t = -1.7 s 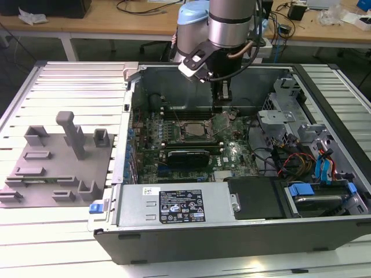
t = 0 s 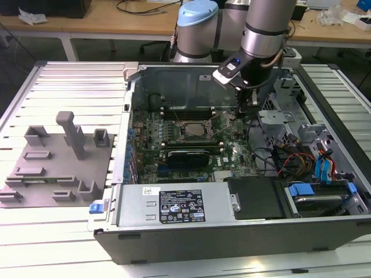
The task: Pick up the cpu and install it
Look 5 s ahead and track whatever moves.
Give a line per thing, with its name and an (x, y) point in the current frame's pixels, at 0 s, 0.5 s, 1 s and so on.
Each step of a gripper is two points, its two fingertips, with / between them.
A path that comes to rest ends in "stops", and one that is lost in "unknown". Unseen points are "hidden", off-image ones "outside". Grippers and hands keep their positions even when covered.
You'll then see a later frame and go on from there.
metal CPU socket retention plate: (220, 123) (220, 123) (220, 123) (220, 123) (220, 123) (220, 123) (219, 123) (216, 123) (207, 126) (197, 129) (195, 130)
gripper: (239, 117)/(239, 117) (238, 120)/(238, 120) (237, 122)/(237, 122) (236, 122)/(236, 122) (235, 122)/(235, 122) (233, 121)/(233, 121) (232, 121)/(232, 121) (229, 121)/(228, 121) (221, 121)/(221, 121) (213, 121)/(213, 121) (211, 121)/(211, 121)

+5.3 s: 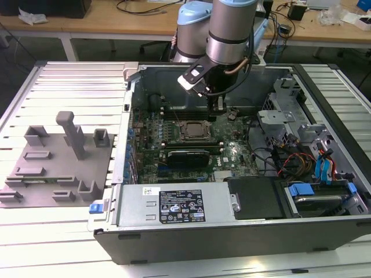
gripper: (210, 121)/(210, 121) (209, 121)/(209, 121) (203, 123)/(203, 122) (198, 124)/(198, 123) stops

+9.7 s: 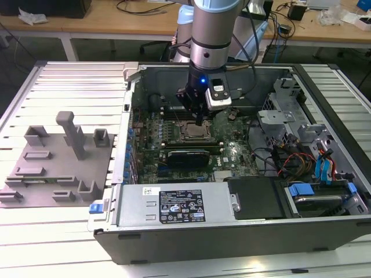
gripper: (199, 124)/(199, 124) (200, 125)/(199, 125) (200, 125)/(199, 125) (200, 125)/(199, 125) (197, 127)/(197, 127) (192, 128)/(192, 128) (188, 129)/(187, 129) (185, 130)/(185, 130) (185, 130)/(185, 130) (186, 130)/(185, 130) (191, 130)/(191, 130)

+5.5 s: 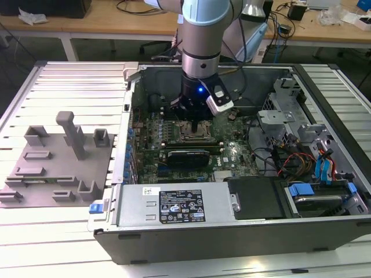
gripper: (194, 130)/(194, 130) (195, 126)/(195, 126) (195, 125)/(195, 125) (195, 125)/(195, 125) (195, 125)/(195, 125) (195, 124)/(195, 124) (195, 122)/(195, 122) (194, 122)/(194, 122) (190, 122)/(190, 122) (184, 122)/(184, 122) (181, 122)/(181, 122)

